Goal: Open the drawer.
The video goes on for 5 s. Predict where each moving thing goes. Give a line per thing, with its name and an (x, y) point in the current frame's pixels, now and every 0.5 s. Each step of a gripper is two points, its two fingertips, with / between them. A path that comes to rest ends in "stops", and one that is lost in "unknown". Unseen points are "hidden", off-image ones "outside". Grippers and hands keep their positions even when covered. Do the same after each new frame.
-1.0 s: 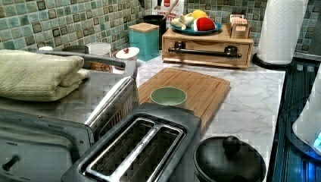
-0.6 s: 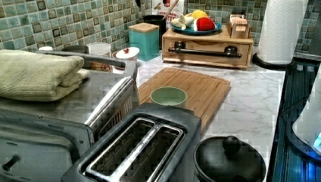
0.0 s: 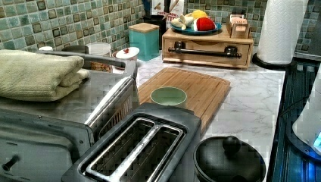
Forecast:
black robot gripper: (148, 15)/(167, 13) (163, 29)/(171, 23) (171, 36)/(178, 28) (181, 42)/(186, 33) (191, 48)/(194, 38) (194, 56)/(197, 45) (196, 61)/(199, 51) (194, 63)/(197, 52) (195, 65)/(198, 54) (195, 68)/(198, 57) (196, 70)/(199, 59)

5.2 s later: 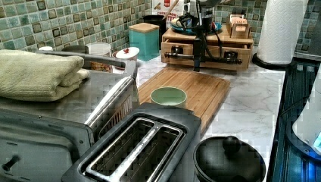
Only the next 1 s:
wooden drawer with black handle: (206, 52) (204, 59) (201, 65)
black robot gripper: (197, 71)/(199, 60) (184, 83)/(190, 70) (181, 90)/(187, 78)

